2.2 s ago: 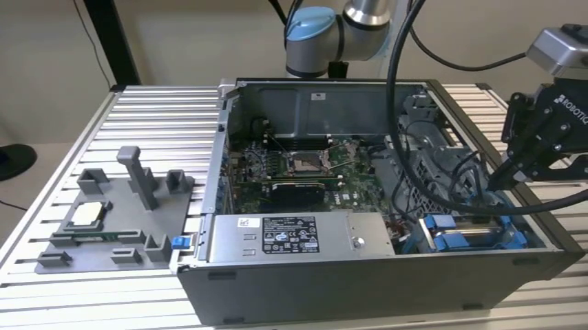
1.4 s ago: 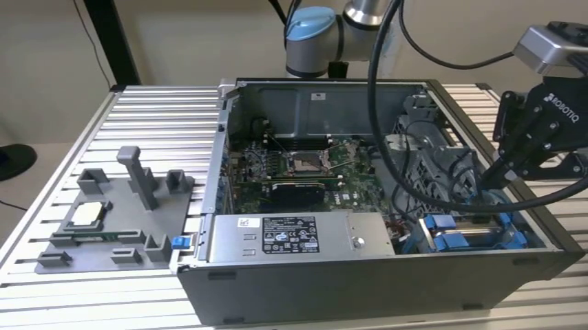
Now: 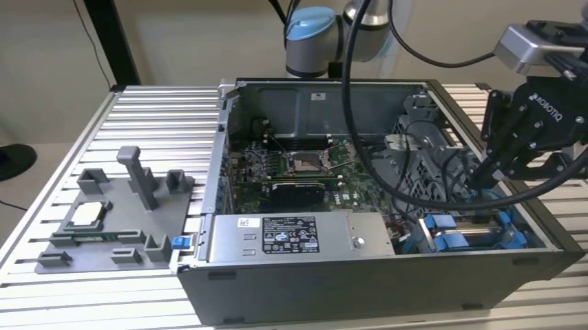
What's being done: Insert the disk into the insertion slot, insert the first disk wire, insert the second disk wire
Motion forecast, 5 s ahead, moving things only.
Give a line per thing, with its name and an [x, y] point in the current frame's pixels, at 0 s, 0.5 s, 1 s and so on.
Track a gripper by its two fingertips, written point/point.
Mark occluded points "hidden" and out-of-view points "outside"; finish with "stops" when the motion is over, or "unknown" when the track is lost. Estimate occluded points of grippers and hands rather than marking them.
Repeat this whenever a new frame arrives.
black disk cable: [455, 171] [453, 171] [451, 171] [450, 171] [450, 171] [450, 172] [451, 173] [452, 176] [453, 178] [455, 182] [457, 184]
gripper: [480, 182]/[480, 182] [478, 182]/[478, 182] [476, 183]/[476, 183] [475, 183]/[475, 183] [475, 183]/[475, 183] [475, 184]/[475, 184] [477, 186]/[477, 186] [479, 189]/[479, 189] [482, 192]/[482, 192] [485, 197]/[485, 197] [489, 201]/[489, 201]

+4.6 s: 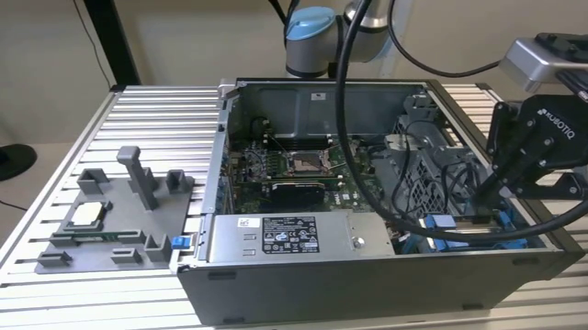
gripper: [486, 198]/[486, 198] [489, 202]/[489, 202] [493, 208]/[493, 208] [492, 211]/[492, 211] [490, 209]/[490, 209] [481, 201]/[481, 201] [479, 199]/[479, 199] [479, 201]/[479, 201] stops

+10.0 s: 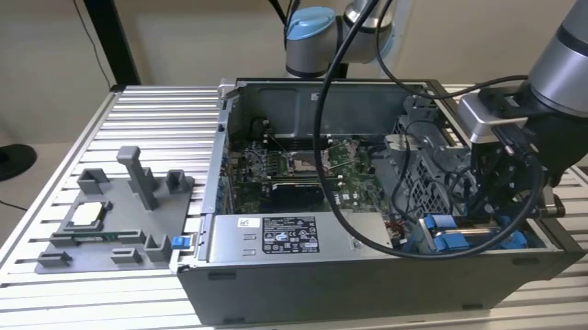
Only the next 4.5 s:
gripper: [477, 211]/[477, 211] [476, 212]/[476, 212] [475, 212]/[475, 212] [475, 214]/[475, 214] [473, 215]/[473, 215] [461, 185]/[494, 240] [463, 182]/[497, 237] [470, 171]/[507, 227] [479, 159]/[518, 215] [484, 150]/[526, 207]

